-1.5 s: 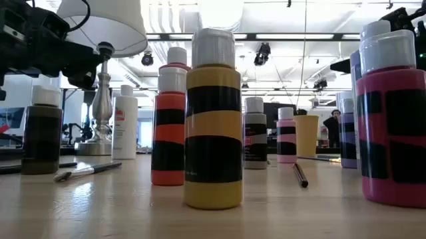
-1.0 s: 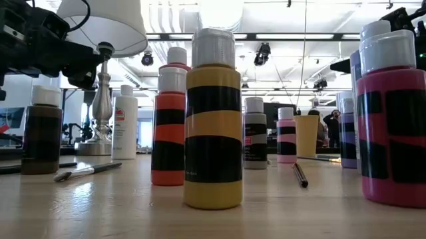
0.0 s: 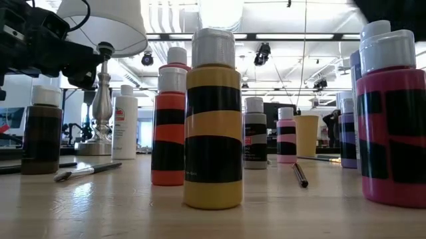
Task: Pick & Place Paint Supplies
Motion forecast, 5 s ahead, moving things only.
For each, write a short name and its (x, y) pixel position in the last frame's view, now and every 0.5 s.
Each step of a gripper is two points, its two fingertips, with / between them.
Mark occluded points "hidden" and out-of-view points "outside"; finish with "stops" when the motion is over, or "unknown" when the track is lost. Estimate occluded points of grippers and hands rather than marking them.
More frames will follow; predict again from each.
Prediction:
robot's right gripper: outside outside (336, 1)/(336, 5) (347, 0)/(348, 11) (356, 14)/(358, 21) (364, 42)/(371, 46) (373, 62)/(382, 63) (366, 79)/(377, 80) (364, 91)/(374, 90) (360, 92)/(369, 92) (360, 92)/(366, 91)

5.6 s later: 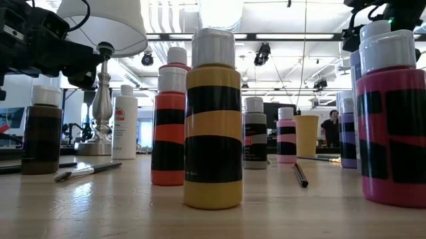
dark blue paint bottle: hidden hidden hidden (304, 68) (277, 66) hidden hidden hidden hidden hidden hidden
robot's right gripper: (360, 92)/(365, 91) (359, 90)/(364, 90) (349, 77)/(354, 78) (310, 43)/(315, 47) (275, 36)/(280, 39) (250, 56)/(256, 57) (233, 68)/(238, 70) (232, 85)/(237, 85) (230, 95)/(234, 96) (227, 110)/(232, 110) (232, 110)/(237, 110)

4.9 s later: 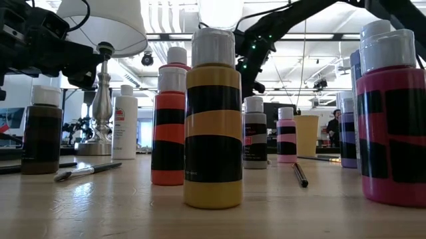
robot's right gripper: (231, 109)/(236, 110) (232, 110)/(237, 110) (232, 100)/(240, 100) (243, 68)/(251, 70) (273, 15)/(277, 24) outside outside outside outside outside outside

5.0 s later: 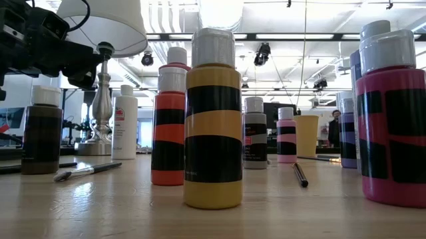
green paint bottle: hidden hidden hidden hidden hidden (419, 80) hidden (303, 55) hidden hidden hidden
robot's right gripper: outside outside outside outside outside outside (368, 40)/(369, 45) (303, 18)/(306, 23) (252, 11)/(256, 15) (225, 48)/(228, 50) (216, 78)/(220, 79)

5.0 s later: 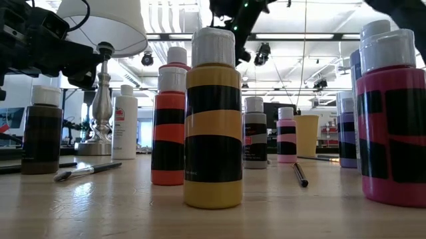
robot's right gripper: (216, 78)/(220, 79) (217, 94)/(221, 94) (216, 95)/(219, 96) (218, 104)/(221, 105) (216, 106)/(221, 106) (215, 101)/(221, 101) (227, 82)/(233, 83) (239, 53)/(243, 57) (270, 12)/(272, 17) (320, 2)/(319, 7) (346, 33)/(345, 34)

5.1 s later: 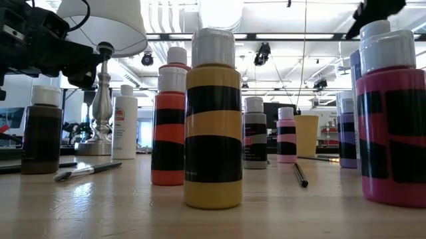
robot's left gripper: (103, 67)/(92, 61) (103, 67)/(92, 61) (103, 67)/(92, 61) (108, 43)/(99, 35) (117, 42)/(111, 32) (126, 67)/(124, 59) (127, 77)/(130, 72) (120, 81)/(126, 78) (122, 79)/(128, 76) (128, 86)/(134, 84) (131, 90)/(137, 89)
robot's right gripper: (348, 39)/(348, 40) (369, 26)/(368, 27) (383, 28)/(381, 30) (386, 25)/(381, 30) (386, 25)/(380, 31) (387, 23)/(379, 32) (388, 23)/(378, 33) (389, 22)/(378, 33) (390, 21)/(377, 34) (391, 20)/(376, 35) (392, 18)/(375, 36)

